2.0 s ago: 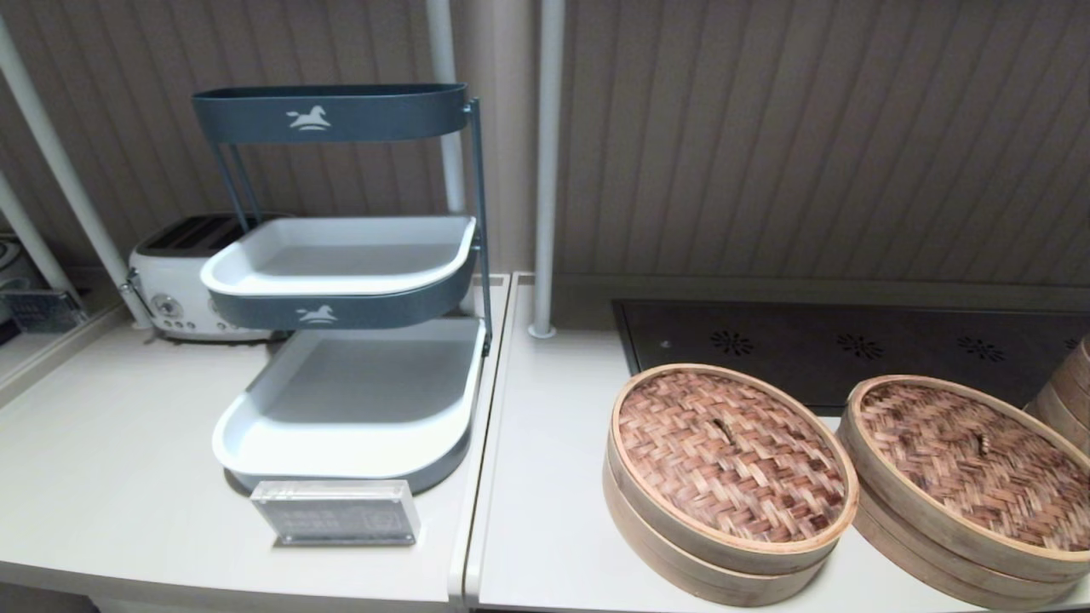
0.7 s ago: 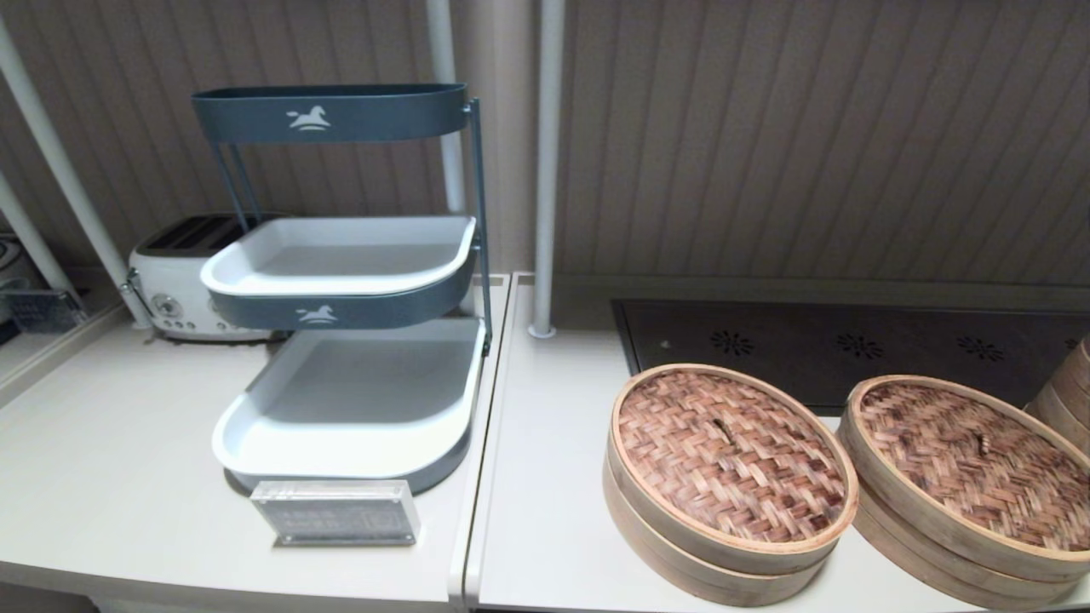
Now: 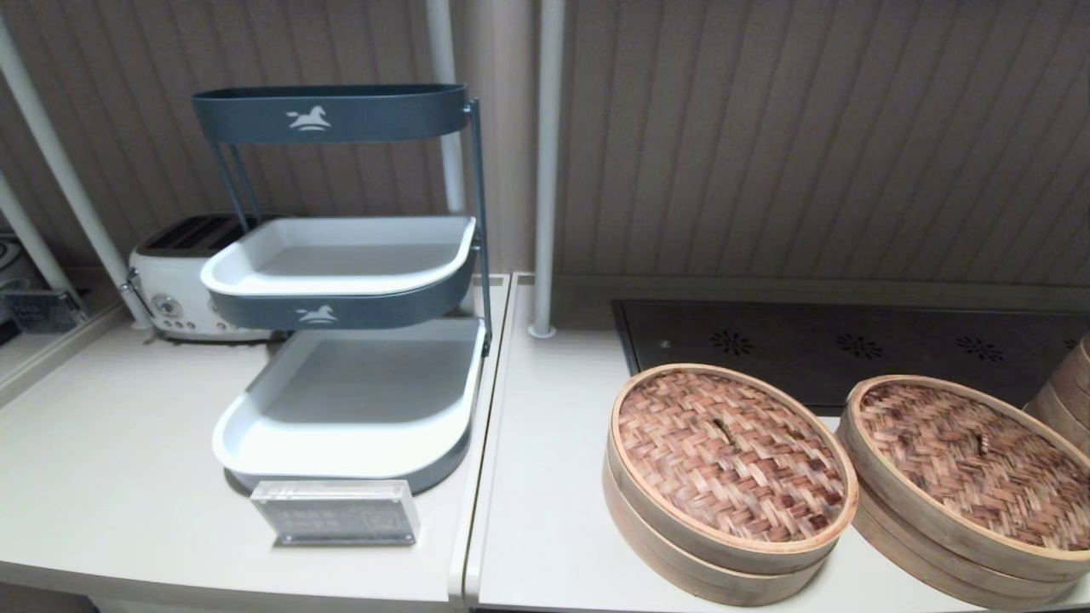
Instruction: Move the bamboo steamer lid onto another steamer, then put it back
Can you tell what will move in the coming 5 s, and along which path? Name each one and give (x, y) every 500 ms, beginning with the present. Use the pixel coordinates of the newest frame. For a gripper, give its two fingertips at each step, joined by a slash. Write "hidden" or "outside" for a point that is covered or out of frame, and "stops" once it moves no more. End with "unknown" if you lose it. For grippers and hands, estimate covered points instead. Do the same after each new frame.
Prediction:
robot's right gripper: outside (1012, 362)/(1016, 361) (823, 336)/(826, 335) (740, 360)/(747, 359) (698, 391)/(746, 381) (684, 411)/(746, 397) (676, 420)/(742, 404) (683, 425)/(753, 408) (686, 432)/(752, 416) (718, 424)/(722, 423) (717, 423)/(720, 423)

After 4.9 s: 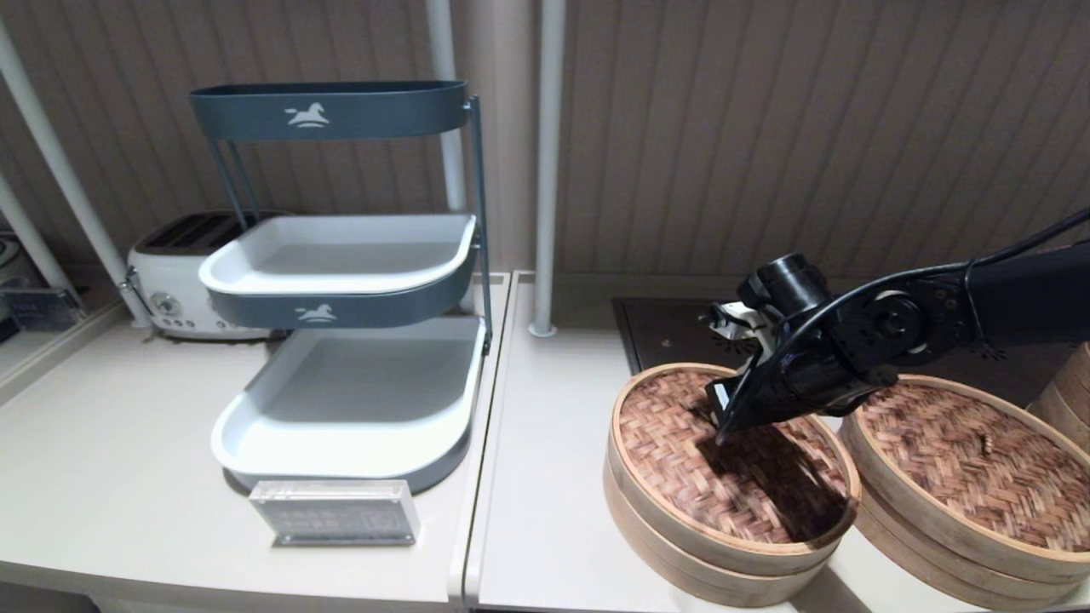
woven bamboo steamer lid: (732, 465) (736, 460) (739, 439) (751, 422) (764, 406) (777, 388) (817, 371) (864, 371) (917, 379) (953, 397) (973, 411)
robot's right gripper: (717, 423)/(719, 423) (721, 407)/(724, 407) (729, 389)/(731, 388) (742, 367)/(745, 367) (755, 353)/(757, 353) (781, 341)/(784, 341) (821, 321)/(824, 320) (869, 324)/(873, 323) (924, 331)/(927, 331) (964, 354)/(968, 353) (993, 370)/(996, 370)

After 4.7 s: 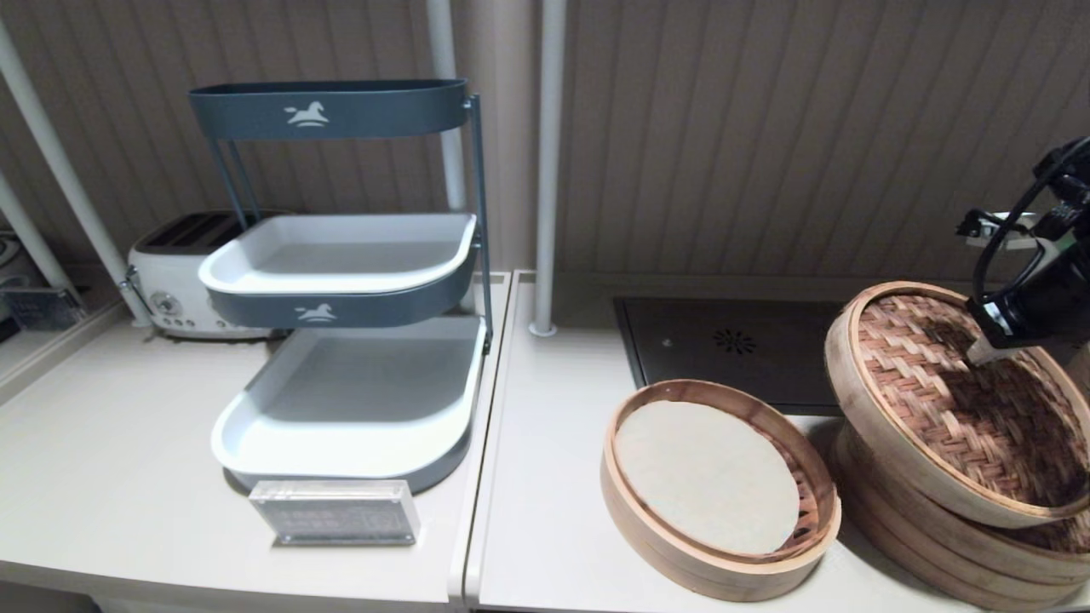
woven bamboo steamer lid: (962, 404) (979, 415) (992, 427) (988, 441) (984, 454) stops
robot's right gripper: (975, 359)/(979, 359) (1000, 373)/(1003, 373) (1009, 386)/(1012, 386) (1004, 400)/(1007, 400) (1003, 405)/(1006, 405) (1003, 402)/(1007, 402) (997, 406)/(1000, 406) (995, 407)/(998, 407) (975, 404)/(1014, 407) (967, 385)/(1042, 391) (974, 378)/(1050, 384)

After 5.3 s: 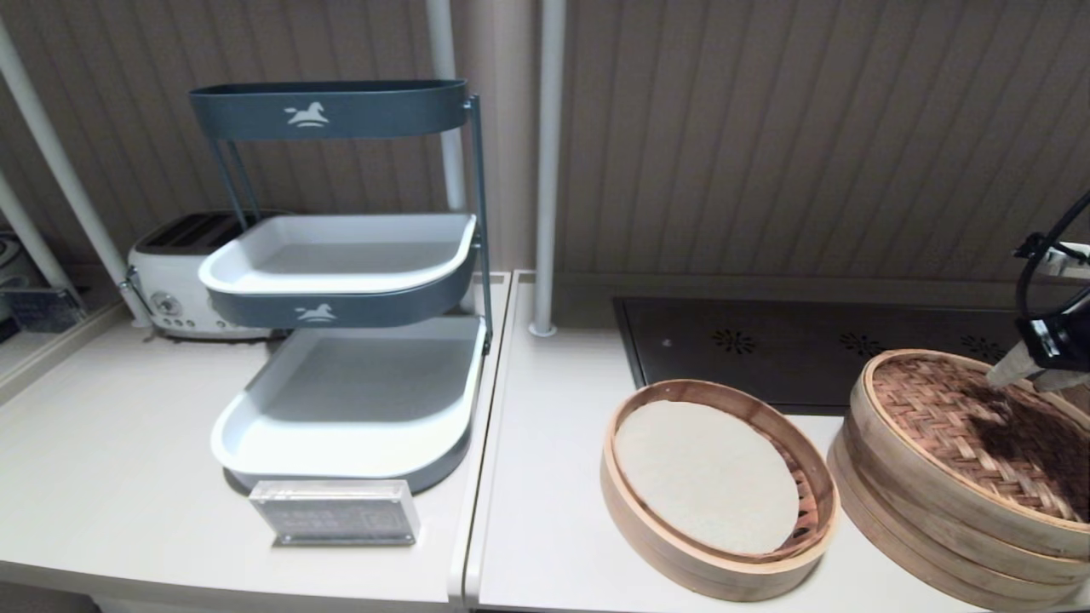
robot's right gripper: (987, 385)/(1034, 389) (927, 389)/(930, 389) (864, 387)/(866, 387) (860, 403)/(862, 402) (858, 408)/(861, 408) (865, 409)/(868, 409) (874, 408)/(876, 408) (870, 379)/(873, 379) (951, 315)/(955, 315) outside outside

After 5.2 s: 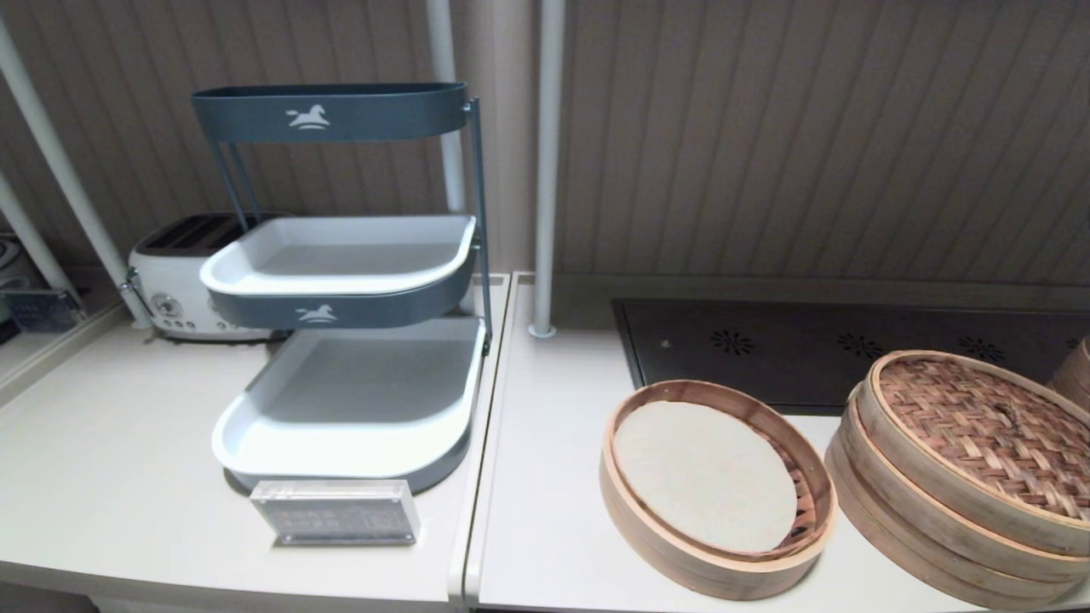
robot's right gripper: outside outside outside outside outside outside outside (1088, 351)/outside (1020, 414)/(1088, 434) (990, 417)/(1077, 442) (966, 402)/(1060, 425)

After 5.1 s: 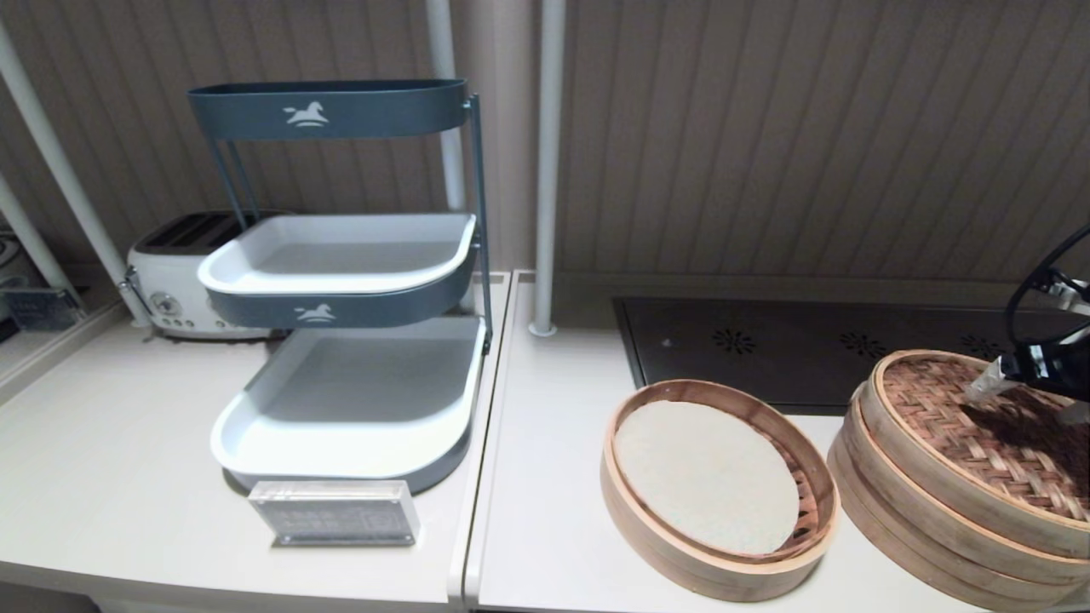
woven bamboo steamer lid: (995, 456) (995, 456) (995, 456) (995, 456) (995, 456) (997, 453) (1001, 438) (998, 415) (943, 391) (872, 395) (799, 403)
robot's right gripper: (965, 400)/(1059, 423) (961, 397)/(1058, 419) (960, 401)/(1057, 421) (961, 406)/(1059, 426) (987, 416)/(1033, 425) (1006, 422)/(1010, 423) (1021, 394)/(1025, 395) (1012, 370)/(1016, 371) (941, 345)/(945, 345) (847, 339)/(850, 339) (774, 348)/(777, 348)

